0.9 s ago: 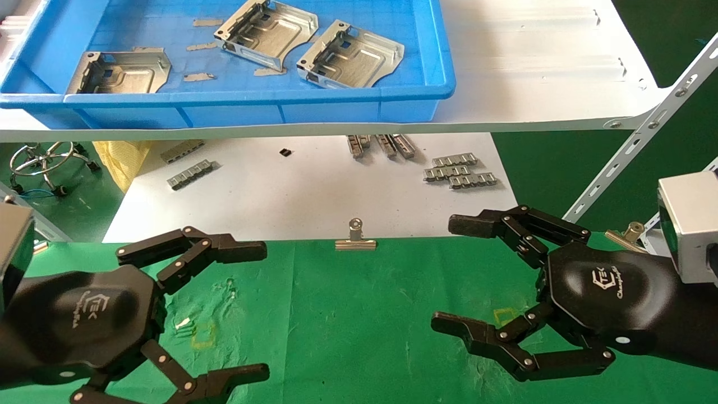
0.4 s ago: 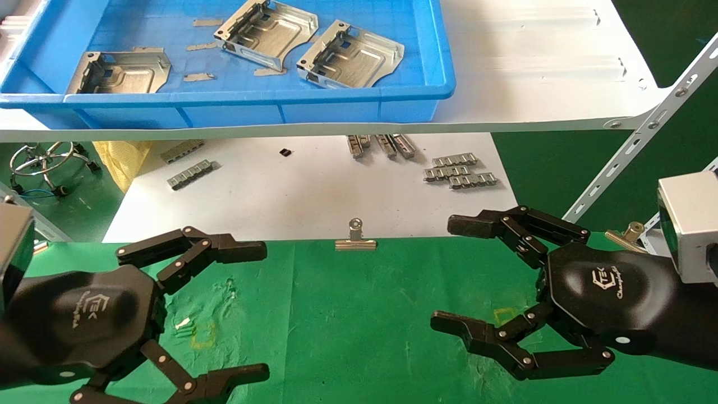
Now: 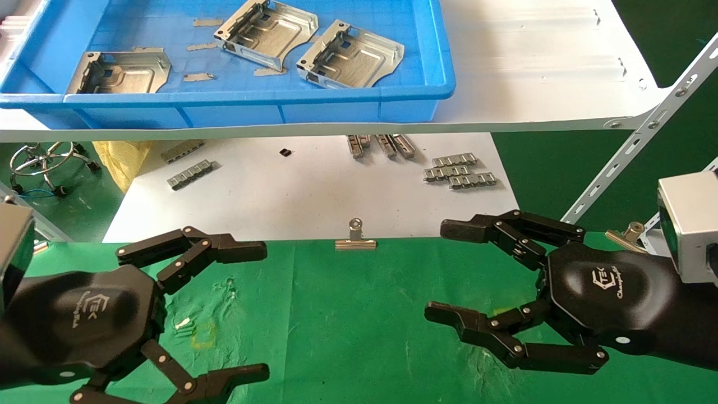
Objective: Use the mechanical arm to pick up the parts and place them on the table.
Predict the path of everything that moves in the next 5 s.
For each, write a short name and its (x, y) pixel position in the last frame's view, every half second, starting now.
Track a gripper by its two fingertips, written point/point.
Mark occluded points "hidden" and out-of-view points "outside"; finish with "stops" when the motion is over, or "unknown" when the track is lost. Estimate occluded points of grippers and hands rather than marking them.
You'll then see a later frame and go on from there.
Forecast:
silver metal bracket: (267, 33) (267, 33) (267, 33) (267, 33) (267, 33) (267, 33) (269, 34) (271, 65) (271, 137) (263, 208) (226, 278)
robot's left gripper: (280, 362)/(277, 261) (280, 362)/(277, 261) (289, 293)/(278, 206) (309, 46)/(275, 2) (286, 34)/(249, 5) (273, 39)/(238, 15) (264, 29)/(243, 15) outside (297, 16)/(293, 8) (263, 175)/(262, 165) (222, 271)/(221, 264)
robot's right gripper: (491, 297)/(494, 227) (482, 281)/(484, 237) (477, 265)/(479, 250) (477, 259)/(477, 255) (477, 259)/(477, 255) (477, 262)/(478, 253) (479, 275)/(482, 242) (488, 293)/(491, 230) (494, 301)/(497, 225) stops

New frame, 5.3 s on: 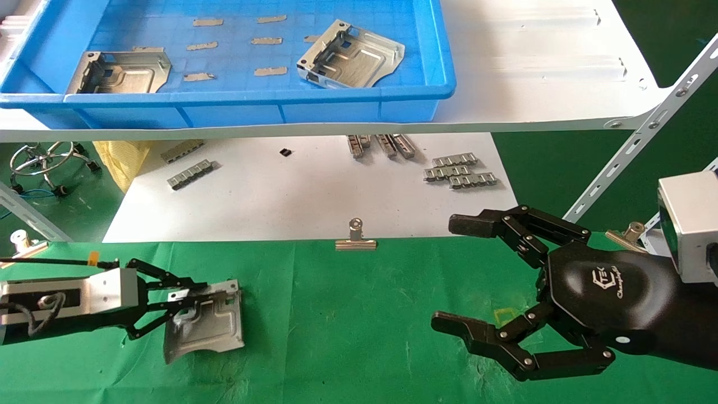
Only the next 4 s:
robot's left gripper: (214, 287)/(213, 280) (212, 297)/(211, 285) (216, 293)/(211, 265) (220, 296)/(211, 250) (237, 285)/(225, 232) (255, 284)/(242, 223) (270, 313)/(261, 234) (281, 372)/(279, 266) (281, 367)/(278, 264)

